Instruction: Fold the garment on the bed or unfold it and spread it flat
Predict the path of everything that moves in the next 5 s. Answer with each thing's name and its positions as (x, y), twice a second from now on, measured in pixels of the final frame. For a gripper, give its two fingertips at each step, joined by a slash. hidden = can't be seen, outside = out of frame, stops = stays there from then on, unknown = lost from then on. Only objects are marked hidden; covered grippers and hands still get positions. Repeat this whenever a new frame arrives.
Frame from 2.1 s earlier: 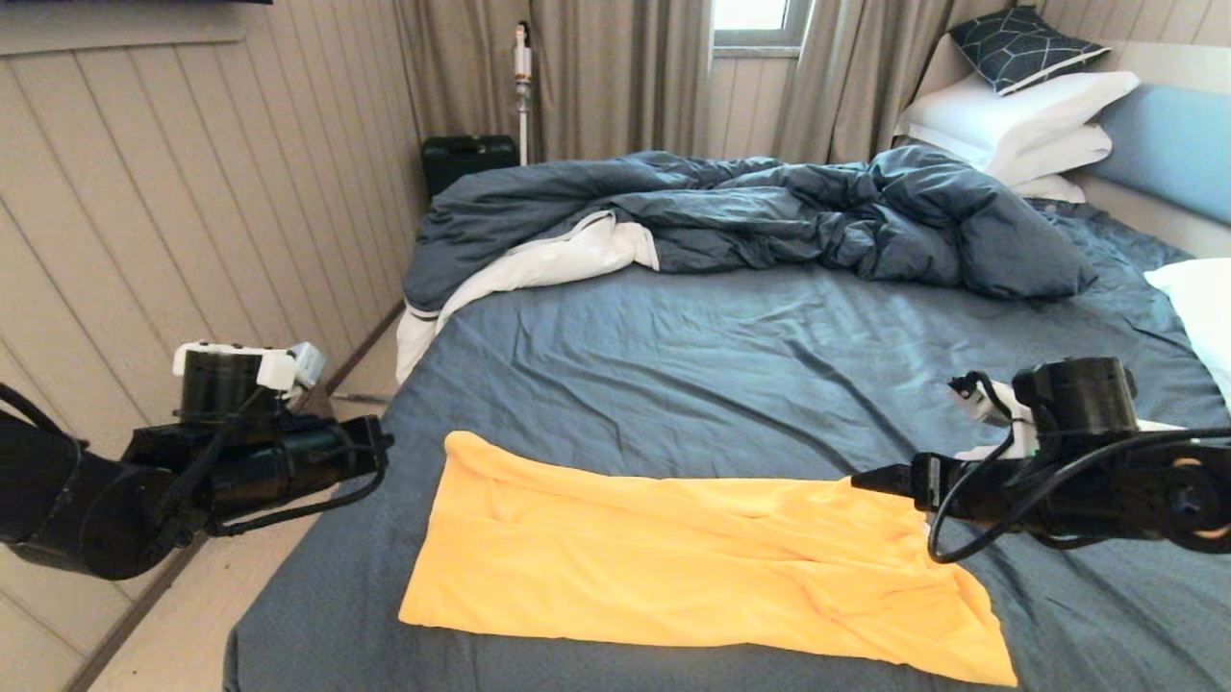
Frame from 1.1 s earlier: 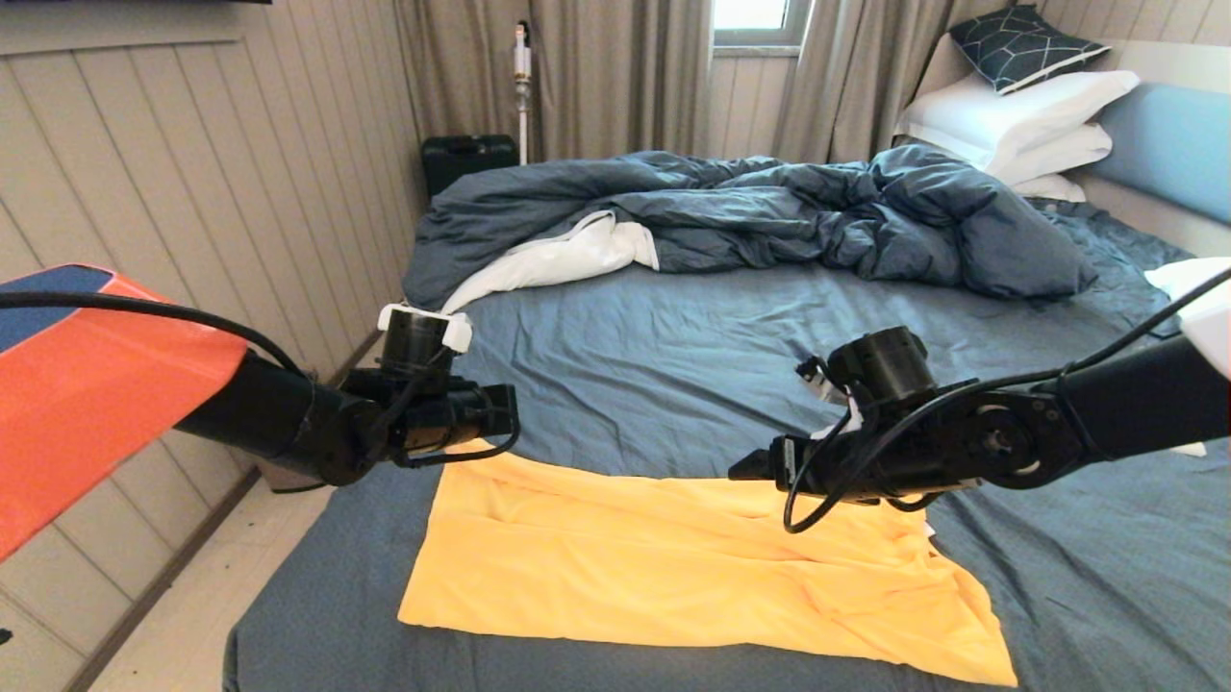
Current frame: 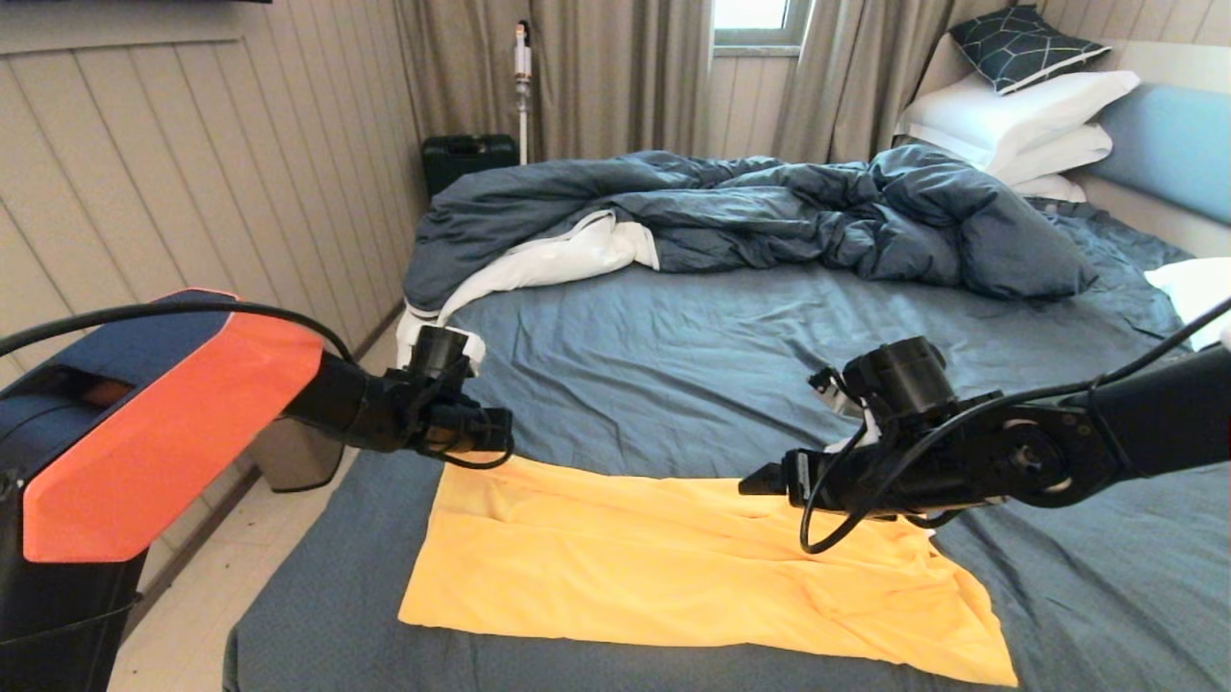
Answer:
robot's left gripper: (492, 434)/(494, 434) (484, 418)/(486, 418) (454, 420)/(473, 421) (437, 420)/(488, 425) (440, 434)/(502, 441) (469, 440)/(475, 441) (461, 448)/(463, 448) (445, 452)/(447, 452) (436, 494)/(437, 494) (420, 514)/(421, 514) (422, 542)/(424, 542)
robot's right gripper: (743, 492)/(822, 503) (746, 494)/(825, 505) (747, 492)/(826, 504) (773, 487)/(809, 492) (793, 495)/(795, 495) (798, 499)/(801, 499) (798, 500)/(801, 501) (805, 509)/(808, 510) (808, 519)/(811, 519) stops

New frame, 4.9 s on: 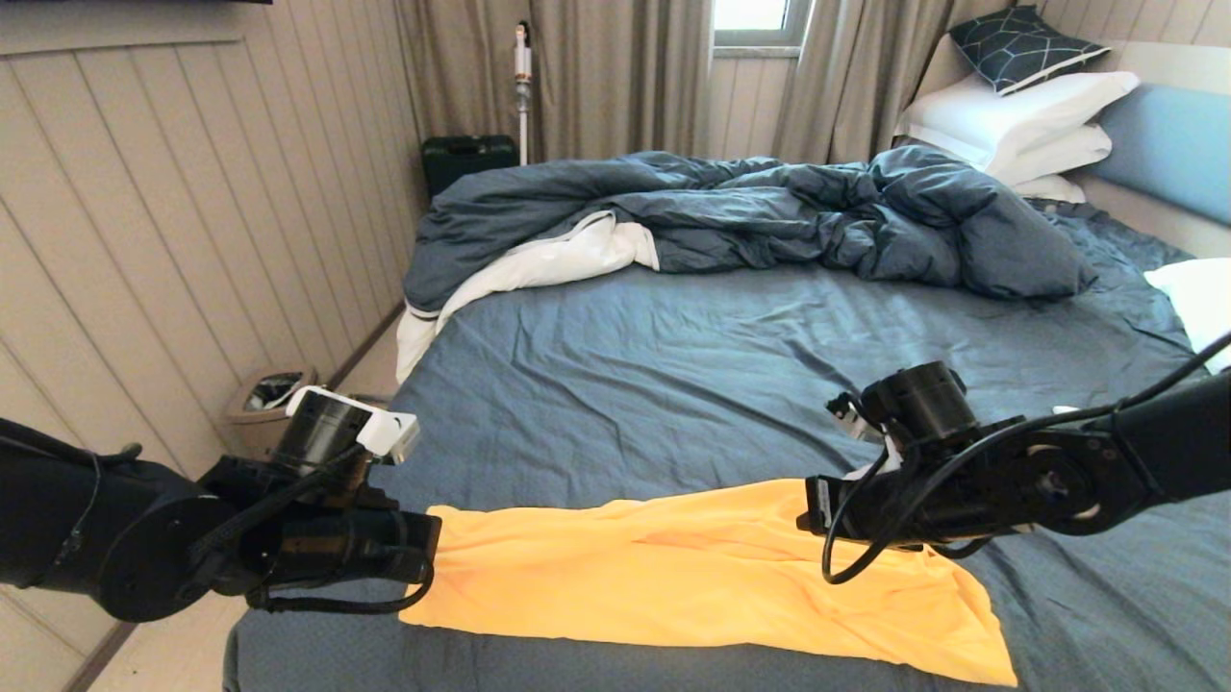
robot's left gripper: (420, 540)/(421, 540) (443, 529)/(445, 529) (456, 521)/(458, 521) (455, 524)/(457, 524) (453, 527)/(455, 527) (453, 523)/(455, 523) (448, 517)/(449, 518) (441, 523)/(442, 523) (437, 518)/(439, 518) (406, 517)/(454, 519) (408, 455)/(480, 456)
robot's right gripper: (802, 526)/(805, 526) (825, 519)/(835, 521) (799, 516)/(853, 525) (790, 521)/(862, 528) (816, 542)/(829, 542) (835, 529)/(839, 529) (882, 539)/(885, 539) (896, 590)/(900, 590) (872, 594)/(899, 594) (853, 581)/(922, 581) (839, 514)/(923, 517)

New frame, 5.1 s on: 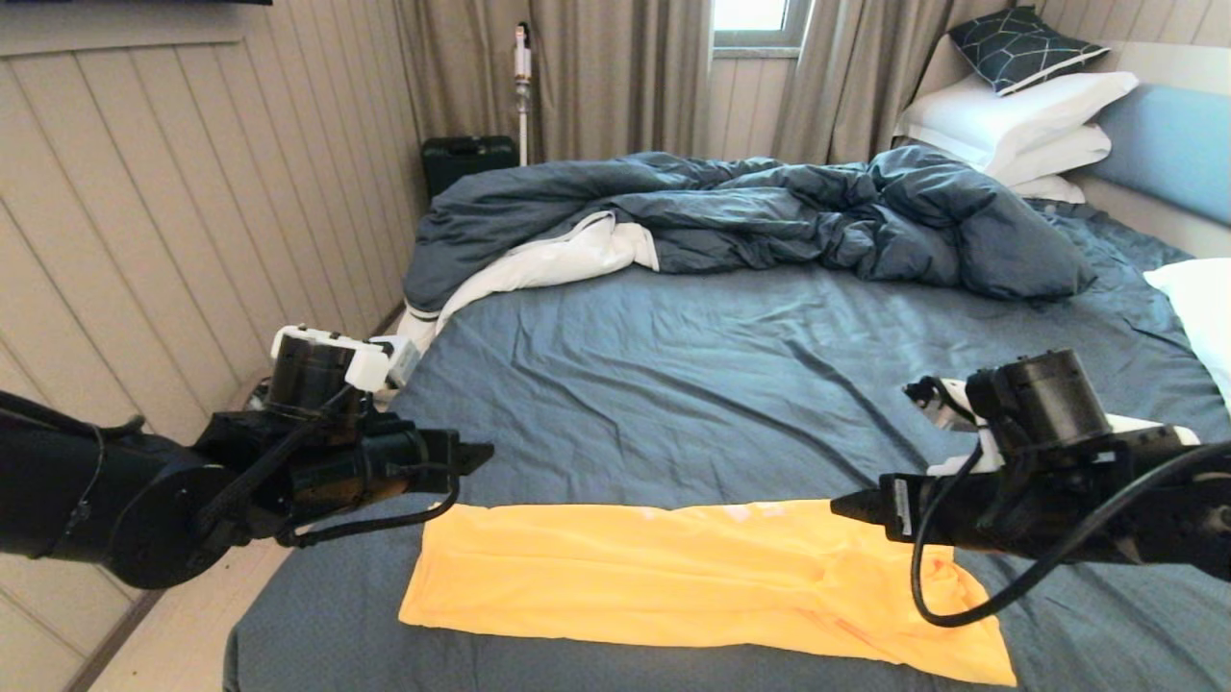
robot's left gripper: (416, 450)/(489, 452) (518, 490)/(522, 490) (536, 530)/(538, 530) (574, 558)/(576, 558) (579, 575)/(581, 575) (581, 570)/(583, 570) (581, 561)/(583, 561) (574, 555)/(575, 556) (568, 558)/(569, 558) (560, 558)/(562, 559) (532, 511)/(534, 511)
robot's right gripper: (832, 509)/(911, 512) (765, 530)/(768, 530) (728, 562)/(731, 561) (732, 580)/(735, 579) (760, 614)/(762, 614) (802, 626)/(805, 625) (778, 575)/(781, 574) (828, 582)/(831, 582) (882, 590)/(885, 590) (924, 576)/(927, 576) (934, 540)/(936, 541)

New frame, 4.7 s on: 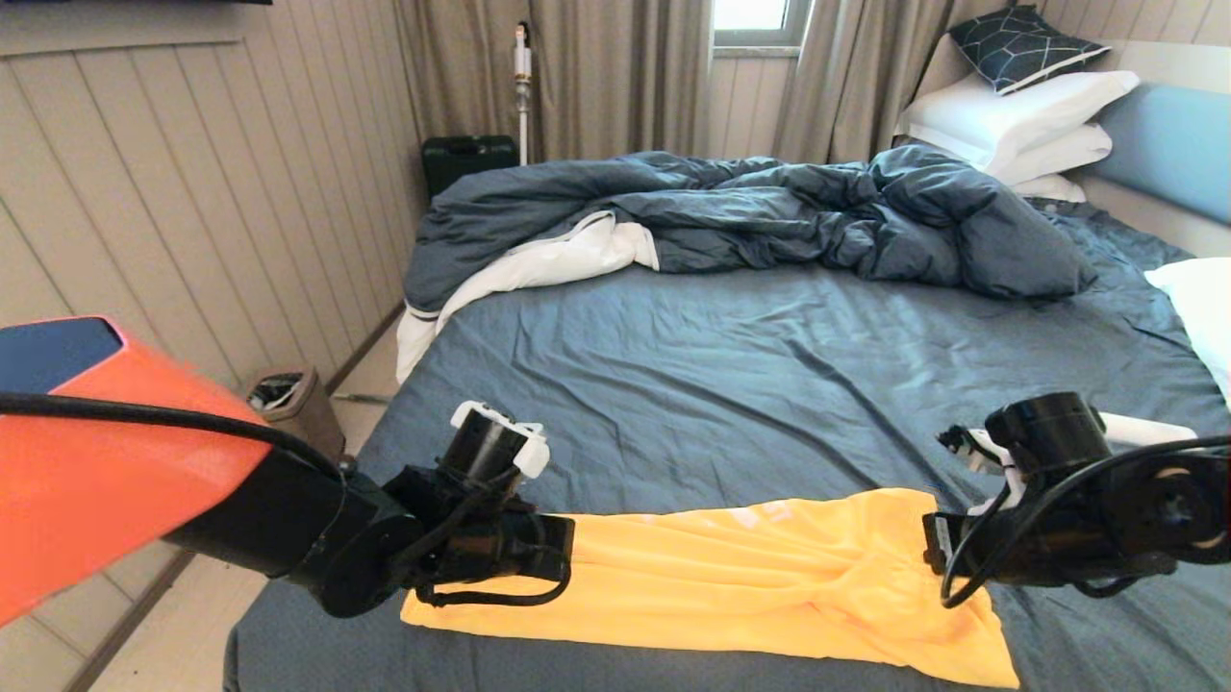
yellow shirt: (717, 579) (717, 579) (717, 579) (717, 579) (717, 579) (717, 579) (720, 579) (724, 580) (739, 580) (824, 578) (895, 576)
robot's left gripper: (553, 541)/(554, 541) (494, 493)/(496, 493) (385, 508)/(387, 508) (332, 533)/(334, 532) (277, 571)/(279, 571) (229, 634)/(232, 634) (233, 648)/(235, 647) (236, 651)/(238, 651) (235, 658)/(237, 657) (244, 654)/(247, 653) (254, 641)/(256, 640)
robot's right gripper: (928, 561)/(931, 561) (957, 536)/(961, 536) (980, 565)/(982, 565) (960, 580)/(1006, 588) (927, 576)/(995, 587) (903, 578)/(979, 589) (887, 587)/(956, 596) (923, 597)/(927, 598) (960, 590)/(966, 591) (1028, 568)/(1034, 569) (1140, 548)/(1146, 550)

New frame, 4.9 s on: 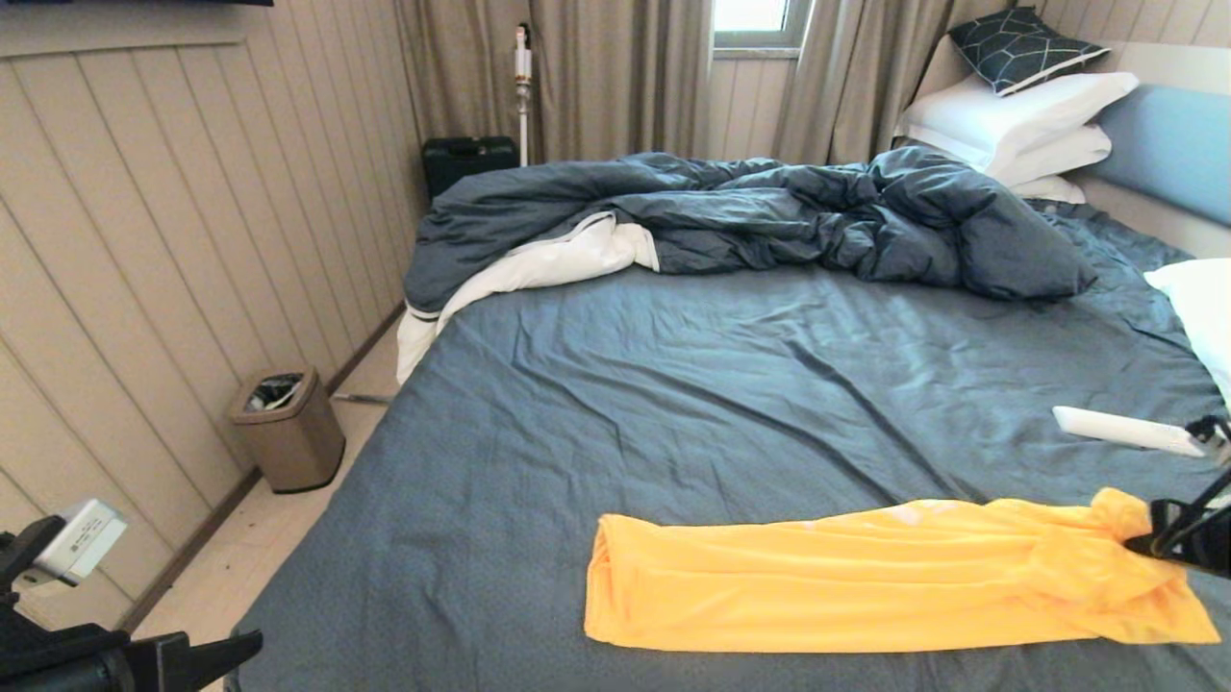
yellow shirt: (898, 577) (875, 575) (817, 568) (775, 567) (755, 573) (744, 577) stops
robot's left gripper: (252, 644)/(254, 643) (262, 640)/(264, 639) (268, 638)/(270, 637) (272, 643)/(274, 643) (282, 643)/(285, 642) (292, 646)/(295, 645) (295, 636)/(297, 635) (303, 615)/(305, 615) (239, 682)/(241, 682) outside outside
robot's right gripper: (1125, 551)/(1131, 553) (1086, 525)/(1092, 526) (874, 465)/(879, 465) (719, 481)/(725, 480) (659, 528)/(664, 526) (642, 550)/(691, 532) (666, 510)/(735, 491) (787, 534)/(790, 534) (785, 544)/(787, 543) (726, 535)/(729, 534) (664, 529)/(667, 528)

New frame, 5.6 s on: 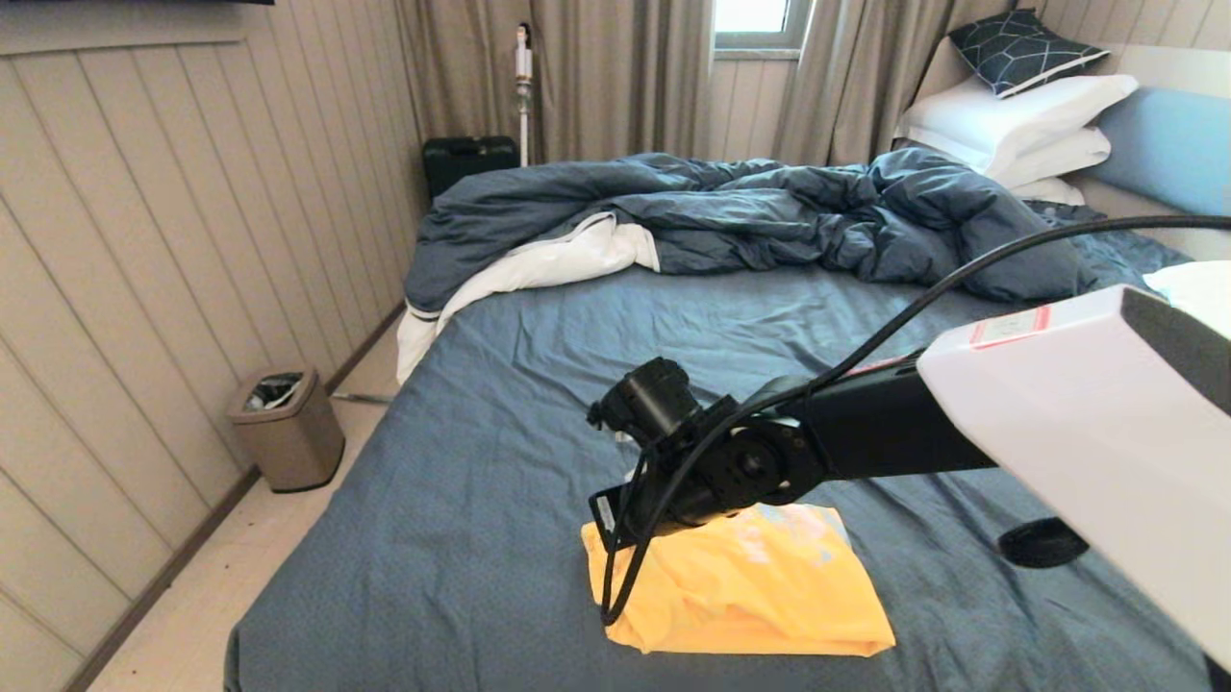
robot's right gripper: (616, 525)/(619, 524) (681, 524)/(683, 523) (686, 568)/(689, 567) (651, 632)/(653, 631) (670, 604)/(673, 603) (695, 531)/(697, 530) (710, 507)/(713, 506) (768, 445)/(771, 444) (1024, 487)/(1028, 487) outside outside

